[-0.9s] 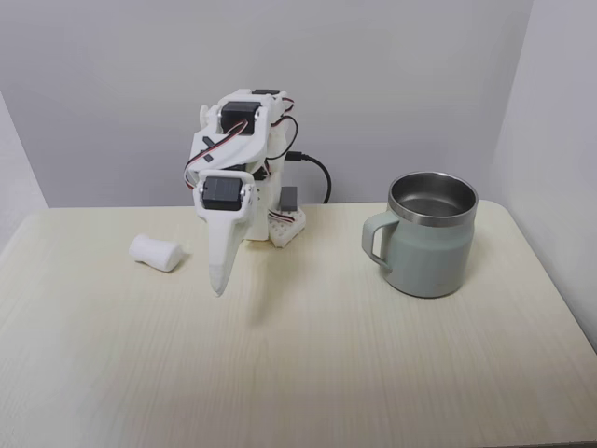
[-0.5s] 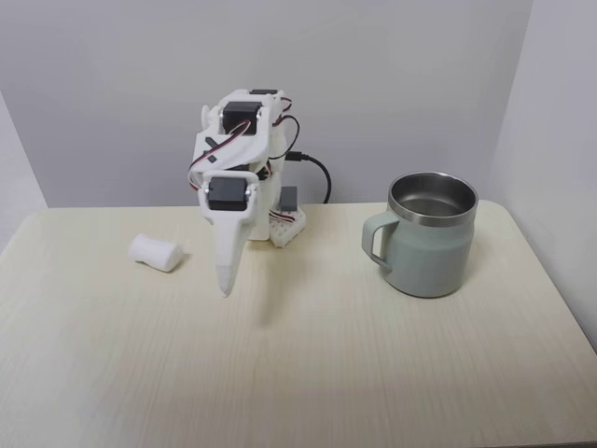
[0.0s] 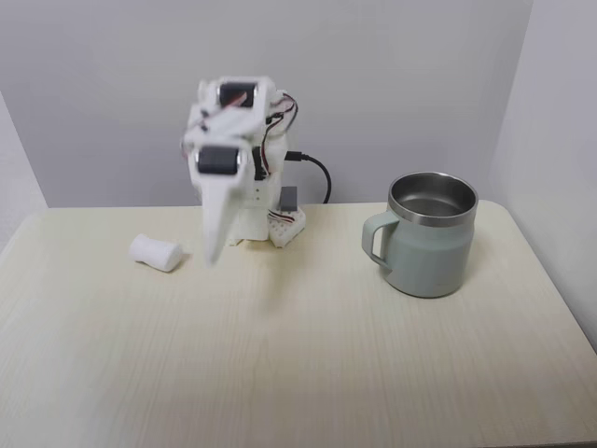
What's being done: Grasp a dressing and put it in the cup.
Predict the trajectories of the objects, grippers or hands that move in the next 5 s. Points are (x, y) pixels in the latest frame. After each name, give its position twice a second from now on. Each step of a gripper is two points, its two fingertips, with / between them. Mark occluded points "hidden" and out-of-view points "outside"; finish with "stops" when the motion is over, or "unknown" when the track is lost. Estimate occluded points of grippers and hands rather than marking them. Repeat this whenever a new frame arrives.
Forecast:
white gauze roll: (156, 253) (156, 253) (156, 253) (156, 253) (156, 253) (156, 252) (154, 245) (134, 218) (116, 183) (171, 158) (303, 137)
white robot gripper: (211, 264)/(214, 258) (178, 168)/(187, 162) (106, 163)/(133, 162) (122, 212)/(141, 188) (134, 242)/(151, 215) (146, 264)/(160, 235) (149, 264)/(159, 237) (131, 234)/(141, 211) (111, 198)/(123, 178) (168, 174)/(177, 158) (317, 150)/(297, 141)

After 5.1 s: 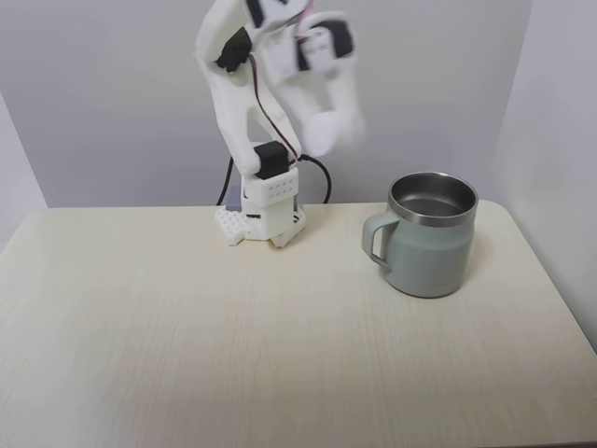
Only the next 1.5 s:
white gauze roll: (333, 132) (406, 146) (444, 167) hidden
white robot gripper: (353, 145)/(324, 136) (421, 155)/(396, 160) (460, 171)/(435, 179) (479, 172)/(423, 187)

